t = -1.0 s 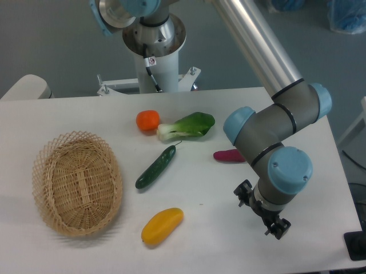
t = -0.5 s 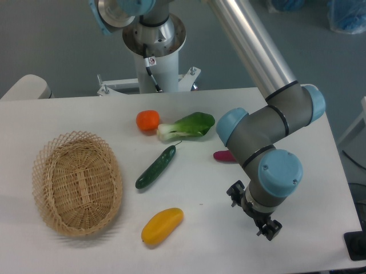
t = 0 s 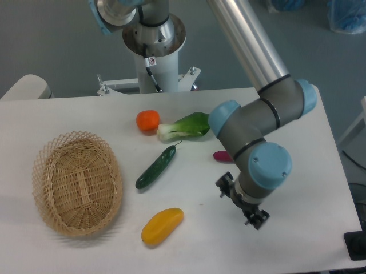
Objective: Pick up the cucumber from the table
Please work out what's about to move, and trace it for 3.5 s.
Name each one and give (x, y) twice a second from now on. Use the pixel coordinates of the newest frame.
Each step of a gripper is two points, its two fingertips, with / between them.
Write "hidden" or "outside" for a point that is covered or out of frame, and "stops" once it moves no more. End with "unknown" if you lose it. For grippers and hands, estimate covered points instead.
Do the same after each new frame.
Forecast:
dark green cucumber: (156, 167) (156, 167) (156, 167) (156, 167) (156, 167) (157, 168) (173, 174) (203, 193)
gripper: (248, 221)/(225, 196) (215, 207)/(195, 181) (184, 185)/(166, 160) (173, 176)/(156, 154) (171, 173)/(154, 152) (166, 165)/(164, 162) (182, 170)/(180, 168) (216, 187)/(213, 185)

